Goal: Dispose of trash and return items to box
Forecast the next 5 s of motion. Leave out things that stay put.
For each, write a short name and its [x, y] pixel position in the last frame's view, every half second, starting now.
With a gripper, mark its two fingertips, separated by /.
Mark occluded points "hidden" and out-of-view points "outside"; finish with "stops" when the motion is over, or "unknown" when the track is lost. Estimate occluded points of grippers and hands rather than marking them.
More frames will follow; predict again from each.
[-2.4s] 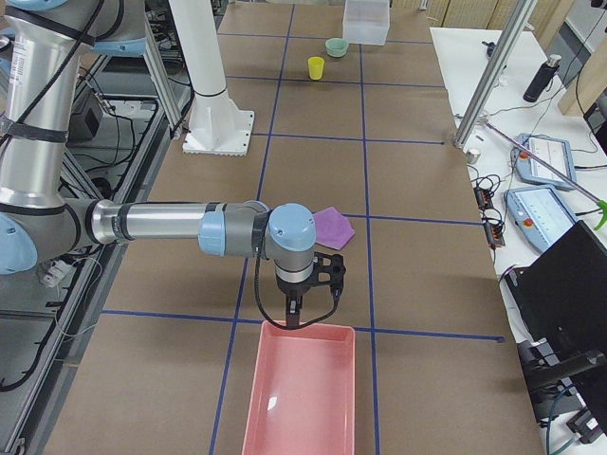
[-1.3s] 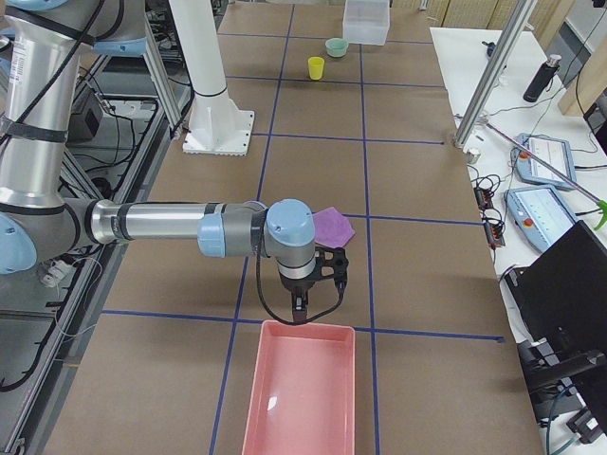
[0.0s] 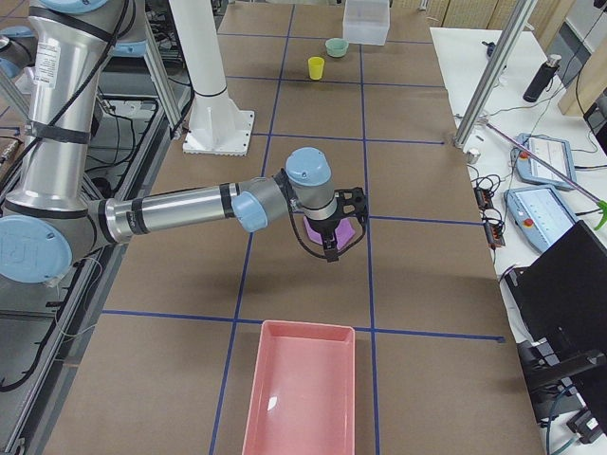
mint green bowl: [337, 47] [337, 47] [337, 47] [337, 47] [339, 47] [340, 47] [349, 34] [360, 15] [366, 6] stops
robot's left gripper: [340, 0]/[337, 7] [336, 19]/[334, 26] [335, 33]/[334, 40] [336, 44]/[335, 51] [339, 52]/[338, 56] [339, 52]/[339, 52] [340, 40]/[340, 40] [351, 18]/[351, 19] [371, 6]/[371, 6] [370, 10]/[370, 10] [363, 15]/[363, 15]

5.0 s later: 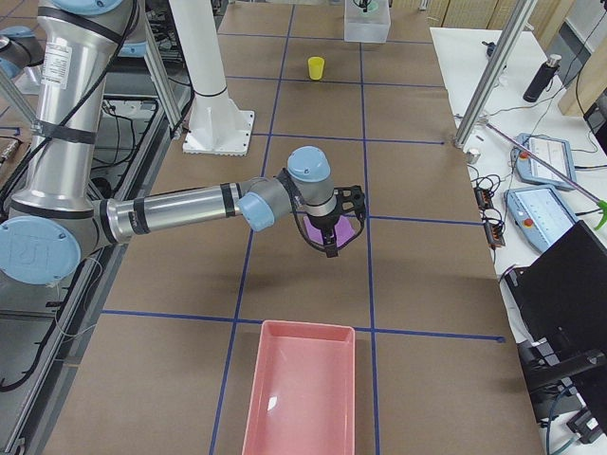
yellow cup: [316, 67] [316, 67] [316, 67] [316, 67] [316, 67] [316, 67] [316, 67] [316, 65] [328, 51] [350, 24] [366, 7]
robot's left gripper: [363, 15]/[363, 15] [363, 18]/[363, 18] [367, 2]/[364, 9] outside/[353, 5] [340, 30]/[338, 37] [327, 49]/[324, 57] [317, 57]/[314, 63] [316, 63]/[315, 65] [324, 47]/[324, 47] [345, 16]/[345, 16] outside

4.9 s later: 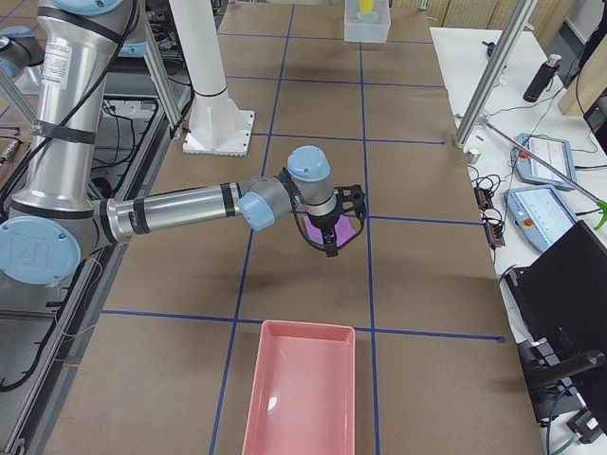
yellow cup: [366, 5] [365, 13] [364, 22] stops
purple cloth: [329, 228] [329, 228] [329, 228] [329, 228] [329, 228] [329, 228] [329, 228] [331, 226] [335, 217] [335, 229] [328, 262]
robot's left gripper: outside [368, 7]/[368, 7] [363, 20]/[363, 21] [368, 5]/[366, 11] outside outside outside outside outside outside outside
robot's right gripper: [330, 227]/[334, 254] [330, 226]/[334, 253] [330, 226]/[334, 253] [330, 226]/[334, 253] [330, 217]/[334, 244] [333, 192]/[332, 216] [333, 192]/[331, 211] [335, 204]/[334, 213] [335, 204]/[335, 205] [340, 204]/[340, 204] [336, 238]/[336, 239]

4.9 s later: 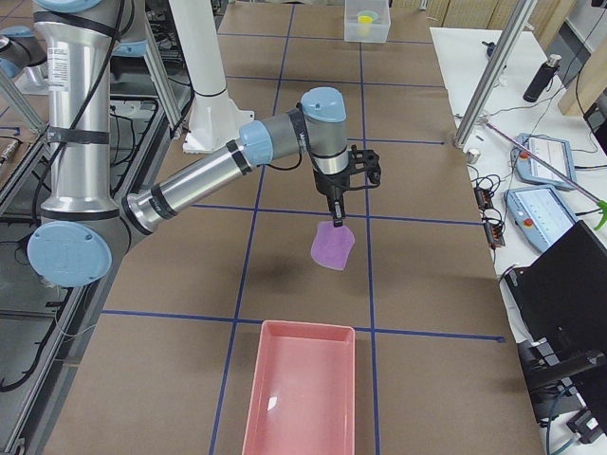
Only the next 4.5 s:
purple cloth: [333, 246] [316, 309] [304, 356] [302, 370] [300, 383] stops
robot's right gripper: [338, 224]/[339, 225] [325, 293]/[325, 294] [309, 349]/[310, 354] [307, 333]/[311, 359] [325, 264]/[325, 299] [314, 264]/[311, 296] [314, 278]/[314, 309] stops

